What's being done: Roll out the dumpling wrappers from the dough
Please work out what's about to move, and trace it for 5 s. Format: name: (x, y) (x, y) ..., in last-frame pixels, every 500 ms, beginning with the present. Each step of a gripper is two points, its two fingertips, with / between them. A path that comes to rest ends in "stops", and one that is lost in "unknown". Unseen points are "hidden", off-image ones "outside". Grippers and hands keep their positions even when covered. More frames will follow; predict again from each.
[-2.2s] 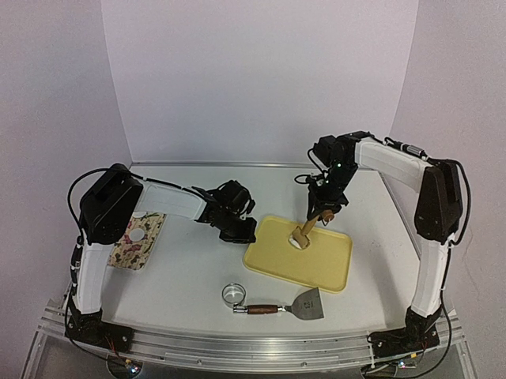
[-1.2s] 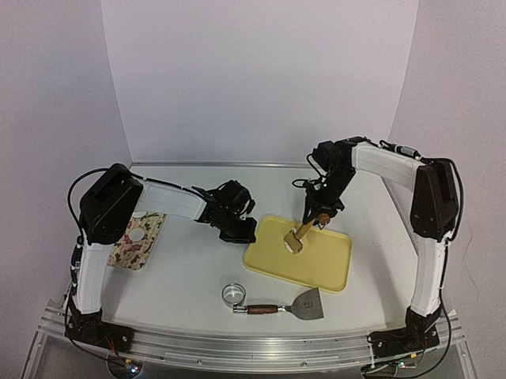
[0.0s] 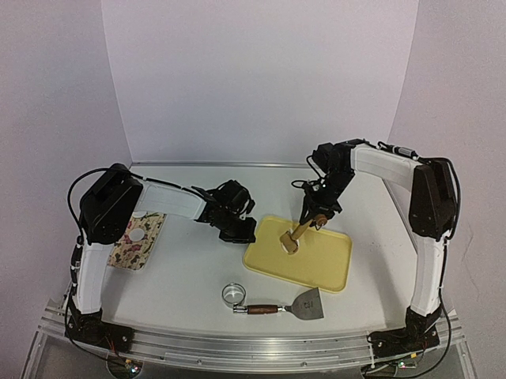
wooden dough roller: (301, 233) (299, 234) (296, 235) (296, 235) (300, 234) (304, 233) (309, 231) (314, 229) (319, 229) (324, 228) (329, 229)
white dough piece: (290, 242) (289, 242) (287, 242) (287, 242) (288, 241) (290, 241) (294, 240) (299, 238) (302, 237) (306, 236) (311, 235)
right gripper: (300, 223)/(309, 226) (298, 223)/(307, 227) (295, 225)/(304, 227) (295, 226)/(304, 228) (300, 225)/(308, 228) (306, 223)/(313, 227) (311, 221)/(319, 225) (318, 220)/(325, 223) (322, 220)/(330, 223) (327, 220)/(334, 223) (332, 220)/(339, 225)

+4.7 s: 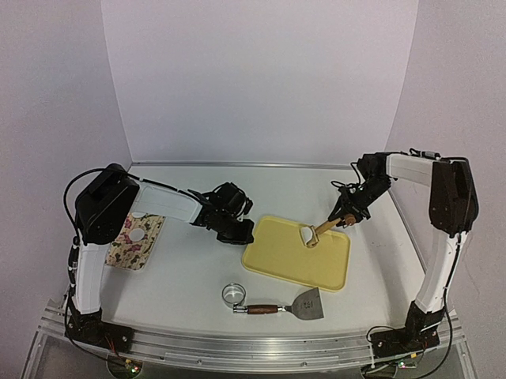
wooden dough roller: (326, 228) (331, 229) (335, 230) (346, 230) (353, 231) (357, 226) (337, 220) (321, 228) (318, 212) (321, 222) (316, 233)
white dough piece: (308, 235) (312, 235) (314, 236) (321, 238) (313, 251) (309, 247) (310, 245) (313, 243) (312, 243) (311, 244) (308, 247)
right gripper: (329, 220)/(336, 223) (334, 220)/(341, 225) (338, 221)/(345, 226) (348, 221)/(354, 227) (355, 222)/(362, 227) (356, 217)/(365, 220) (336, 211)/(345, 214) (319, 219)/(328, 221) (316, 203)/(325, 206) (319, 213)/(327, 215) (314, 224)/(323, 226)

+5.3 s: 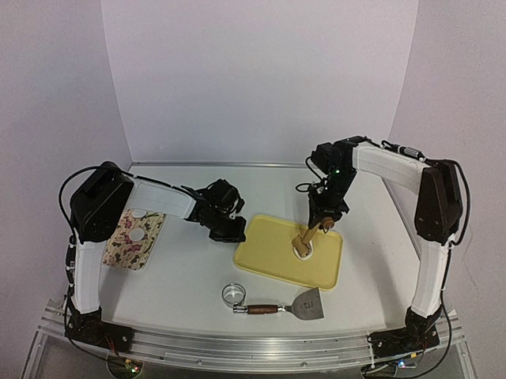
wooden dough roller: (311, 236) (309, 237) (307, 238) (306, 239) (304, 240) (301, 240) (297, 242) (299, 241) (302, 240) (306, 238) (315, 234)
right gripper: (309, 227)/(318, 229) (307, 228)/(316, 230) (306, 229)/(314, 232) (305, 230)/(313, 233) (303, 231)/(311, 233) (299, 232)/(308, 234) (295, 234)/(304, 236) (297, 233)/(306, 235) (301, 231)/(310, 233) (306, 229)/(314, 232) (315, 225)/(323, 228)

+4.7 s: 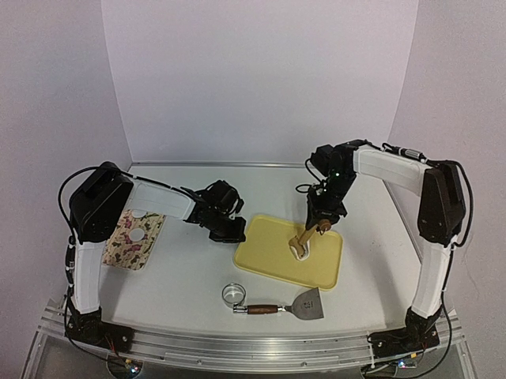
wooden dough roller: (307, 238) (318, 233) (325, 231) (332, 230) (343, 229) (346, 229) (340, 223) (329, 220) (341, 212) (349, 214) (349, 216)
white dough piece: (300, 249) (308, 247) (313, 245) (318, 243) (325, 240) (316, 245) (306, 238) (299, 233) stops
yellow tray: (289, 252) (289, 252) (289, 252) (289, 252) (289, 252) (288, 251) (282, 246) stops
left gripper: (243, 242)/(245, 238) (243, 242)/(245, 238) (243, 242)/(245, 238) (243, 242)/(245, 238) (243, 242)/(245, 238) (242, 242)/(244, 239) (234, 243)/(237, 239) (229, 251)/(232, 247) (239, 235)/(246, 231) (251, 232)/(259, 228) (253, 226)/(259, 223)
right gripper: (307, 228)/(315, 231) (318, 224)/(327, 227) (326, 223)/(334, 226) (334, 222)/(342, 225) (345, 221)/(353, 224) (346, 220)/(354, 223) (340, 213)/(349, 216) (329, 210)/(337, 214) (339, 203)/(348, 207) (348, 204)/(357, 208) (349, 207)/(357, 211)

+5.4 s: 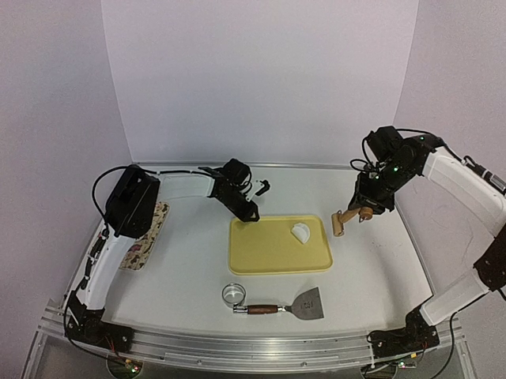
wooden dough roller: (349, 218) (339, 214) (323, 203) (318, 201) (318, 206) (322, 210) (324, 208) (324, 205) (319, 202) (319, 209) (319, 213)
white dough piece: (300, 233) (302, 221) (310, 228) (312, 230) (311, 229) (311, 229) (308, 228) (307, 227) (307, 226) (309, 227) (311, 228)
yellow tray: (279, 245) (285, 239) (288, 249) (291, 252) stops
left gripper: (254, 221)/(258, 219) (247, 231)/(250, 228) (249, 244)/(253, 241) (251, 247)/(255, 244) stops
right gripper: (349, 208)/(357, 213) (338, 204)/(346, 208) (323, 194)/(331, 197) (317, 192)/(325, 195) (317, 197)/(325, 200) (320, 201)/(328, 203) (322, 199)/(330, 202) (322, 195)/(330, 198) (317, 193)/(326, 195) (317, 200)/(325, 202) (317, 205)/(326, 206)

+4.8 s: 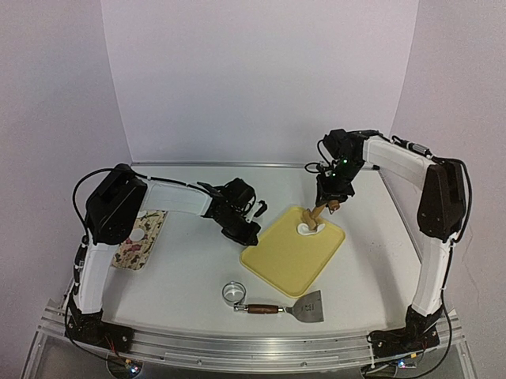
wooden dough roller: (319, 213) (320, 212) (320, 214) (319, 214) (312, 214) (307, 215) (305, 216) (311, 218) (321, 220) (329, 220) (335, 221)
white dough piece: (310, 228) (312, 227) (313, 228) (310, 227) (304, 226) (298, 226) (296, 226) (301, 227) (308, 228) (313, 229) (317, 230)
right gripper: (316, 205)/(325, 207) (319, 204)/(327, 205) (318, 206)/(326, 208) (318, 205)/(326, 208) (313, 205)/(321, 208) (308, 206)/(316, 210) (307, 208)/(315, 212) (314, 210)/(321, 215) (324, 212)/(330, 217) (332, 213)/(338, 218) (338, 214)/(345, 220)

